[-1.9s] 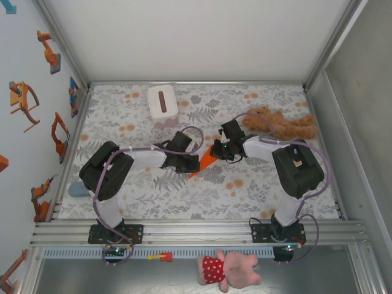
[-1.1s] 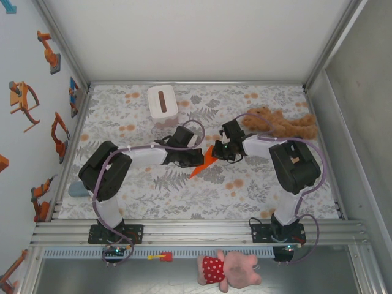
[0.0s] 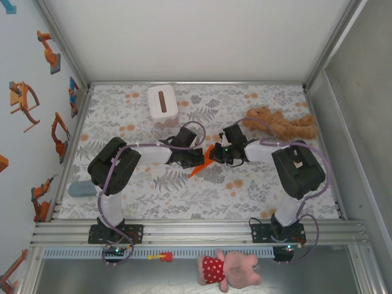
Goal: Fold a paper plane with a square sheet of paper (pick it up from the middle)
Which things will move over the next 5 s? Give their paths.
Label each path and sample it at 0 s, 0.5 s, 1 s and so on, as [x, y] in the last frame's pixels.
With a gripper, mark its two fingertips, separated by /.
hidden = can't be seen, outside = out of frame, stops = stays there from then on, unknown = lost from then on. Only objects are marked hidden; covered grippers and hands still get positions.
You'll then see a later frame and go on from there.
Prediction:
robot's left gripper: [204, 163]/[204, 163] [203, 163]/[203, 163] [203, 164]/[203, 164] [202, 164]/[202, 164] [206, 163]/[206, 163] [210, 165]/[210, 165] [207, 167]/[207, 167] [190, 179]/[191, 179] [158, 164]/[171, 160] [142, 163]/[160, 157] [140, 165]/[158, 159]
robot's right gripper: [209, 158]/[209, 158] [212, 157]/[212, 157] [227, 148]/[227, 148] [214, 152]/[214, 152] [212, 156]/[213, 156] [212, 156]/[212, 156] [212, 156]/[212, 156] [213, 156]/[213, 156] [213, 148]/[222, 150] [198, 154]/[210, 155] [199, 159]/[210, 160]

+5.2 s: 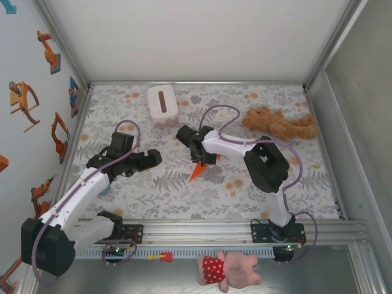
orange paper plane: [206, 159] [206, 159] [206, 163] [206, 162] [183, 149] [186, 157] [188, 155] [189, 153] [190, 151] [191, 154] [191, 156]
robot's left gripper: [140, 165]/[158, 159] [140, 166]/[158, 160] [140, 166]/[158, 160] [140, 166]/[158, 160] [141, 164]/[159, 157] [154, 165]/[169, 157] [169, 161]/[180, 155] [180, 155]/[181, 155] [179, 149]/[179, 149] [179, 154]/[179, 154] [180, 156]/[180, 156]
robot's right gripper: [201, 159]/[210, 160] [204, 160]/[211, 161] [209, 163]/[212, 163] [210, 158]/[210, 158] [190, 146]/[190, 146] [193, 155]/[193, 155] [194, 155]/[194, 155] [193, 154]/[194, 154] [200, 150]/[201, 150] [203, 156]/[203, 156] [204, 155]/[206, 156]

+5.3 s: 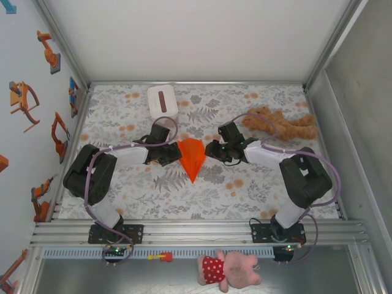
orange paper plane: [192, 158] [192, 159] [192, 159] [192, 159] [192, 159] [192, 160] [193, 160] [194, 160] [197, 157] [208, 136] [211, 134]
robot's left gripper: [181, 157]/[181, 157] [182, 157]/[182, 157] [182, 157]/[183, 156] [182, 156]/[183, 156] [183, 156]/[184, 156] [185, 156]/[185, 156] [185, 156]/[186, 156] [185, 156]/[186, 155] [171, 149]/[179, 145] [143, 157]/[161, 147] [140, 159]/[158, 150]
robot's right gripper: [206, 153]/[212, 155] [196, 165]/[203, 166] [196, 164]/[202, 165] [194, 161]/[201, 163] [189, 166]/[196, 167] [184, 167]/[194, 169] [189, 168]/[196, 168] [191, 167]/[195, 168] [198, 163]/[198, 163] [209, 141]/[209, 141] [213, 140]/[214, 140]

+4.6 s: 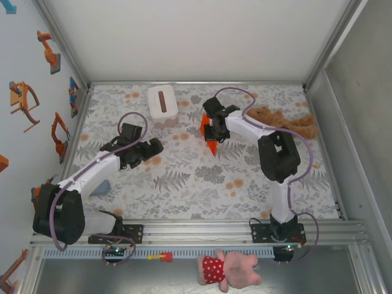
robot's left gripper: [141, 158]/[159, 149] [140, 159]/[158, 150] [140, 159]/[158, 150] [141, 160]/[158, 151] [140, 160]/[158, 151] [137, 151]/[155, 142] [112, 136]/[133, 128] [98, 145]/[120, 138] [101, 142]/[122, 138] [106, 139]/[126, 137] [108, 138]/[128, 136]
robot's right gripper: [211, 139]/[212, 139] [213, 140]/[214, 140] [212, 143]/[215, 143] [212, 141]/[217, 141] [211, 137]/[218, 137] [211, 130]/[218, 130] [245, 108]/[265, 112] [283, 145]/[303, 152] [275, 143]/[295, 148] [270, 137]/[289, 140] [268, 134]/[289, 138]

